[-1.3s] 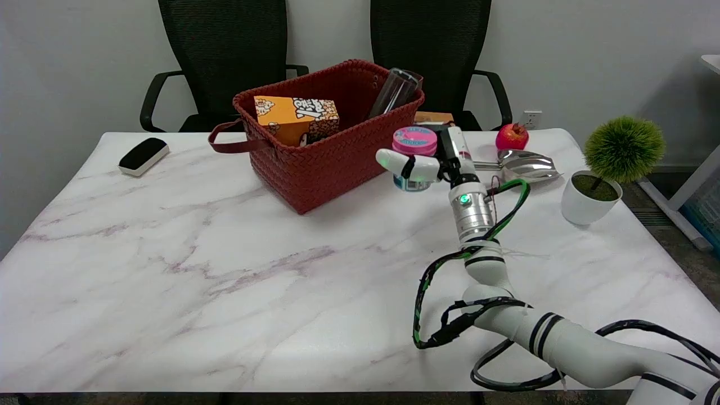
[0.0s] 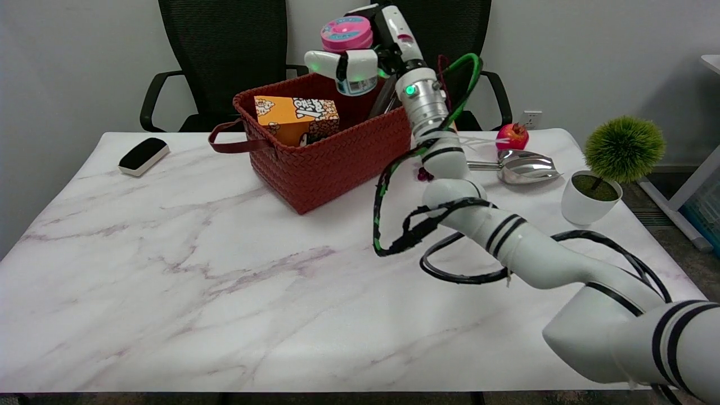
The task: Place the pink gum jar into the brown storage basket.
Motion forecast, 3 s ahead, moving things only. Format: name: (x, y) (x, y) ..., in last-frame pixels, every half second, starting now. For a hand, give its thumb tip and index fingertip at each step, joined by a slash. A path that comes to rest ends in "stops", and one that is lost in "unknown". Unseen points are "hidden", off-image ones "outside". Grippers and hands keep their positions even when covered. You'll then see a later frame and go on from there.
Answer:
pink gum jar: (351, 56) (349, 77) (346, 97) (348, 115) stops
white robot hand: (308, 58)/(348, 15) (307, 67)/(349, 12) (306, 76)/(351, 9) (306, 83)/(354, 3) (300, 71)/(359, 0) (295, 52)/(362, 0) (283, 83)/(350, 0)

